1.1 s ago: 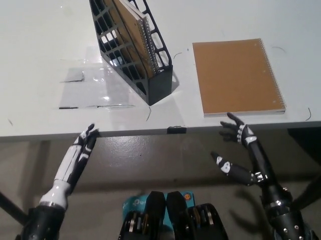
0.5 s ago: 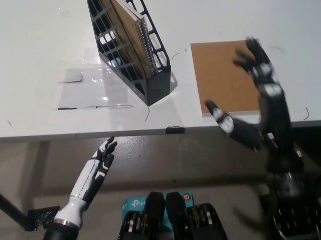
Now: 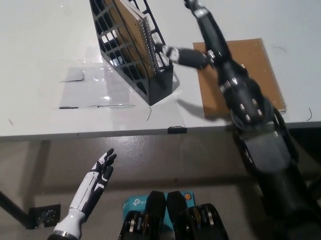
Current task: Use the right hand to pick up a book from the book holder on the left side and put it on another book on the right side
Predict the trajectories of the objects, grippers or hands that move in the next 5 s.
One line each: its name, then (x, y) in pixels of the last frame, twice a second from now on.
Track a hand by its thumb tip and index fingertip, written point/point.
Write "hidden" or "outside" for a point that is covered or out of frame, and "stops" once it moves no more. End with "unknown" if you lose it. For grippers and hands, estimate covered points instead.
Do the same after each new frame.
brown spiral notebook: (129, 31) (129, 31) (129, 31) (129, 31) (129, 30) (129, 26) (132, 19) (135, 12) (152, 3) hidden (233, 14)
left robot hand: (111, 167)/(112, 149) (114, 169)/(113, 150) (118, 173)/(113, 154) (119, 174)/(114, 154) (120, 173)/(114, 153) (120, 172)/(114, 151) (120, 170)/(114, 150) (119, 170)/(114, 151) (120, 169)/(115, 150) (121, 170)/(115, 150) (120, 173)/(115, 155)
right robot hand: (156, 47)/(184, 0) (123, 41)/(143, 0) (117, 47)/(135, 0) (122, 59)/(139, 8) (130, 53)/(153, 16) (141, 30)/(166, 11) (146, 16)/(173, 6) (154, 3)/(175, 1) outside outside (275, 0)/(283, 0)

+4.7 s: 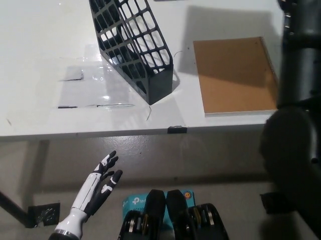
brown spiral notebook: hidden (233, 14) (216, 76) (245, 59) (240, 56) (234, 50) (225, 39) (225, 49) stops
left robot hand: (121, 170)/(115, 151) (119, 175)/(114, 157) (118, 179)/(112, 160) (117, 181)/(112, 161) (117, 180)/(112, 161) (117, 180)/(112, 161) (113, 179)/(109, 161) (110, 178)/(107, 160) (109, 168)/(108, 152) (112, 148)/(112, 131) (111, 148)/(112, 132)
right robot hand: outside (275, 0)/(283, 0) (246, 37)/(251, 44) (275, 14)/(278, 25) (267, 8)/(270, 20) (262, 3)/(266, 13) (271, 2)/(278, 0) outside outside (271, 77)/(288, 60) (236, 122)/(253, 92)

